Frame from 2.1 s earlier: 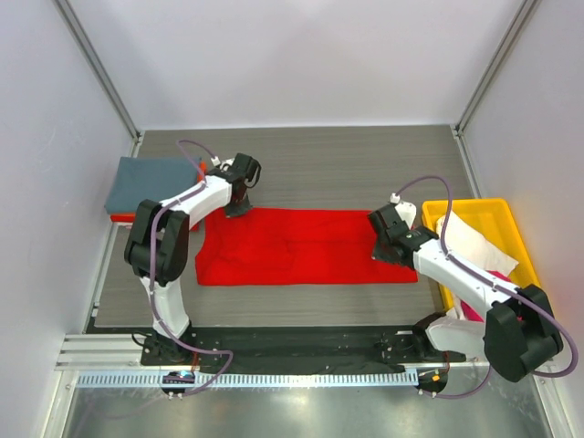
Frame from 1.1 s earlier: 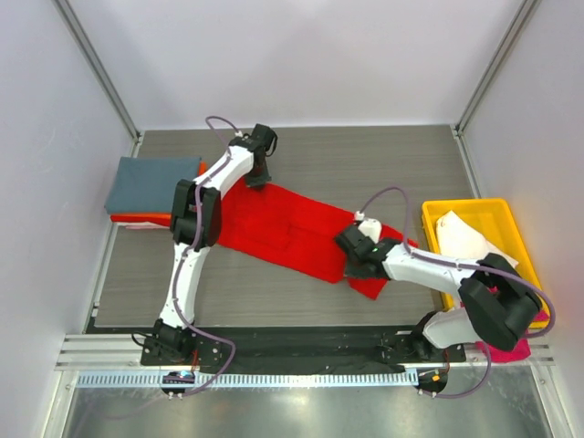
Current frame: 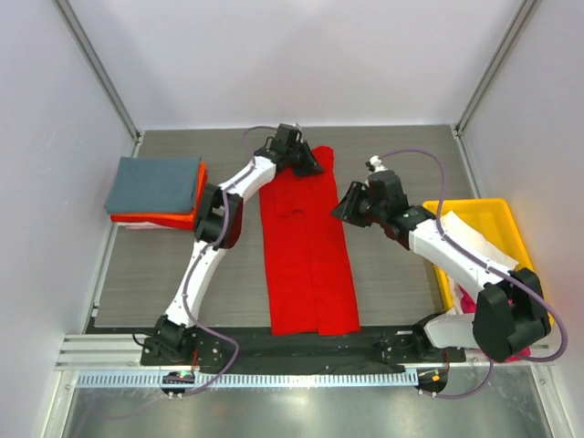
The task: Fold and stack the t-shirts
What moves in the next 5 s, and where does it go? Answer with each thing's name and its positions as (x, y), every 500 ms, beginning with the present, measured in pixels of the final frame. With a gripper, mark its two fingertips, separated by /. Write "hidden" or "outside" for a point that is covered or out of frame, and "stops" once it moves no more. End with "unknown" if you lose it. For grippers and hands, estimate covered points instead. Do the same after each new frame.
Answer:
red t-shirt: (308, 245) (307, 244) (306, 243) (306, 243) (309, 237) (315, 224) stops
robot's left gripper: (322, 170)/(325, 168) (277, 153)/(298, 147) (248, 231)/(269, 225) (244, 253)/(264, 246) (242, 264)/(262, 255) (246, 272)/(265, 264) (256, 276)/(273, 269) (260, 279)/(278, 272) (270, 283)/(283, 278) (278, 291)/(288, 287) (277, 296)/(284, 294)
robot's right gripper: (331, 213)/(338, 215) (336, 198)/(356, 208) (327, 181)/(342, 190) (326, 158)/(336, 165) (329, 153)/(329, 153) (344, 132)/(352, 142) (348, 149)/(360, 160) (351, 201)/(365, 209) (357, 257)/(369, 263) (351, 292)/(362, 297) (356, 302)/(364, 305)

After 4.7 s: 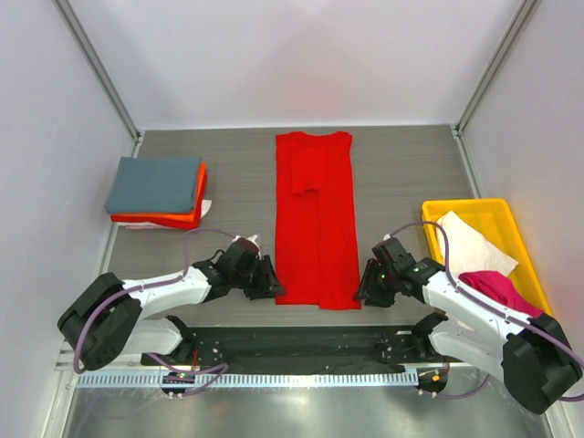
red t-shirt: (316, 221) (316, 221) (315, 209) (315, 198) (315, 190) (314, 186) (314, 185) (314, 185) (314, 186) (315, 187) (316, 192)
robot's left gripper: (277, 294)/(285, 291) (279, 296)/(282, 295) (281, 289)/(281, 289) (276, 231)/(276, 231) (278, 199)/(278, 199) (278, 187)/(278, 187) (262, 199)/(279, 188) (264, 234)/(276, 227) (269, 232)/(278, 227) (277, 231)/(279, 230) (274, 241)/(274, 241)
robot's right gripper: (354, 298)/(364, 303) (357, 303)/(360, 304) (355, 291)/(355, 291) (352, 233)/(352, 233) (354, 200)/(354, 200) (350, 184)/(350, 184) (348, 188)/(366, 196) (351, 224)/(362, 230) (349, 227)/(354, 229) (352, 234)/(352, 234) (355, 239)/(356, 240)

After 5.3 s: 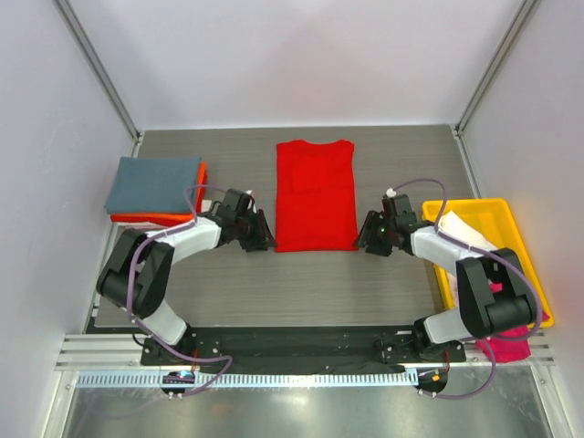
red t-shirt: (316, 196) (316, 196) (316, 196) (316, 197) (315, 202) (315, 214) (313, 224) (313, 223) (315, 220) (315, 215) (313, 209)
robot's left gripper: (269, 247)/(276, 244) (270, 251)/(280, 247) (275, 253)/(283, 249) (280, 249)/(282, 248) (278, 252)/(278, 252) (277, 259)/(277, 259) (278, 265)/(278, 265) (280, 250)/(280, 250) (276, 227)/(276, 227) (275, 204)/(275, 204) (272, 193)/(272, 193)
robot's right gripper: (354, 245)/(366, 250) (352, 246)/(364, 250) (355, 247)/(357, 248) (355, 248)/(356, 248) (357, 247)/(357, 247) (363, 250)/(363, 250) (367, 253)/(367, 253) (368, 229)/(368, 229) (360, 206)/(360, 206) (354, 186)/(354, 186) (345, 171)/(345, 171)

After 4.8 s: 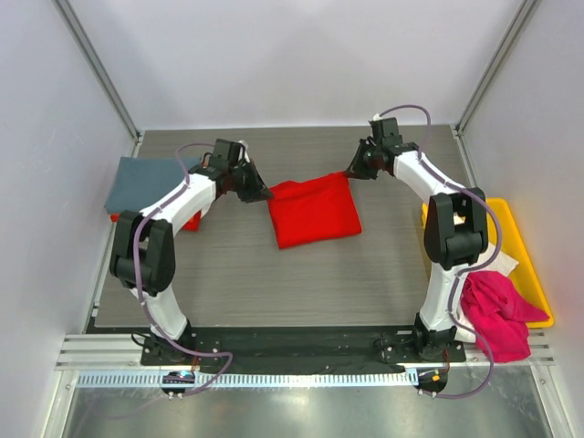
red t-shirt: (314, 211) (312, 205) (312, 204) (312, 204) (312, 204) (311, 200) stops
robot's left gripper: (272, 196)/(272, 196) (266, 191)/(270, 188) (257, 207)/(272, 195) (264, 202)/(276, 191) (266, 200)/(275, 192) (271, 185)/(279, 178) (251, 190)/(265, 184) (215, 210)/(228, 210) (204, 204)/(216, 205) (207, 208)/(208, 208) (217, 212)/(217, 212)
robot's right gripper: (347, 174)/(348, 174) (338, 165)/(345, 169) (342, 174)/(356, 181) (339, 171)/(350, 177) (337, 174)/(346, 180) (335, 173)/(342, 178) (338, 178)/(346, 184) (339, 180)/(347, 186) stops

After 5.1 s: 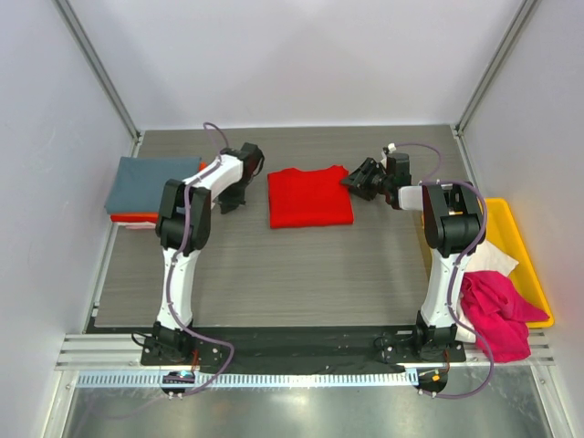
red t-shirt: (310, 197) (310, 197) (310, 197) (310, 197) (310, 197) (310, 197) (310, 197) (310, 197) (310, 197) (308, 192) (290, 174)
stack of folded grey, orange, red and white shirts: (157, 193) (157, 193) (157, 193) (158, 193) (163, 193) (182, 196) stops
robot's left gripper: (225, 212)/(225, 212) (228, 208)/(237, 209) (205, 205)/(218, 205) (206, 210)/(206, 210) (226, 214)/(226, 214) (247, 209)/(248, 209) (255, 198)/(274, 194) (267, 187)/(283, 180) (267, 184)/(279, 176) (277, 178)/(277, 178) (271, 168)/(271, 168)
robot's right gripper: (341, 183)/(348, 189) (340, 182)/(348, 189) (340, 182)/(348, 189) (340, 182)/(348, 189) (340, 183)/(348, 189) (339, 182)/(348, 190) (340, 177)/(351, 186) (337, 170)/(347, 178) (338, 171)/(343, 175) stops

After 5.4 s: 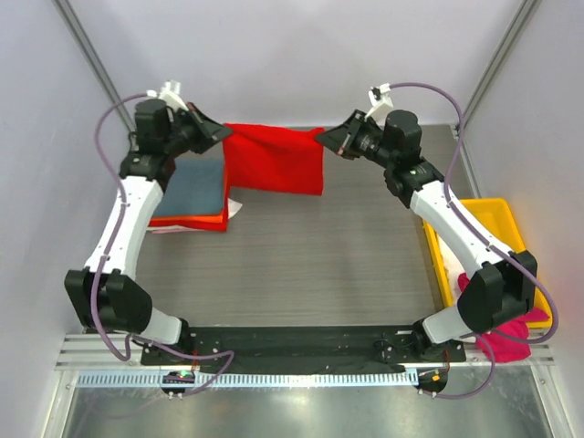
red t-shirt: (274, 159) (221, 171) (194, 180) (171, 186) (171, 186) (173, 179) (177, 177) (179, 182) stops
robot's left gripper: (229, 130)/(229, 130) (134, 146)/(134, 146) (116, 156)/(116, 156) (122, 161)/(122, 161) (123, 161)/(123, 161) (127, 152)/(127, 152) (140, 150)/(140, 150) (139, 161)/(144, 133) (122, 150)/(132, 122) (162, 177)/(166, 150) (154, 174)/(153, 149)
robot's right gripper: (318, 137)/(318, 137) (232, 161)/(232, 161) (204, 172)/(204, 172) (210, 158)/(210, 158) (211, 155)/(211, 155) (215, 146)/(215, 146) (221, 147)/(221, 147) (219, 143)/(234, 148) (236, 144)/(254, 147) (275, 186)/(280, 187) (282, 203)/(286, 203)

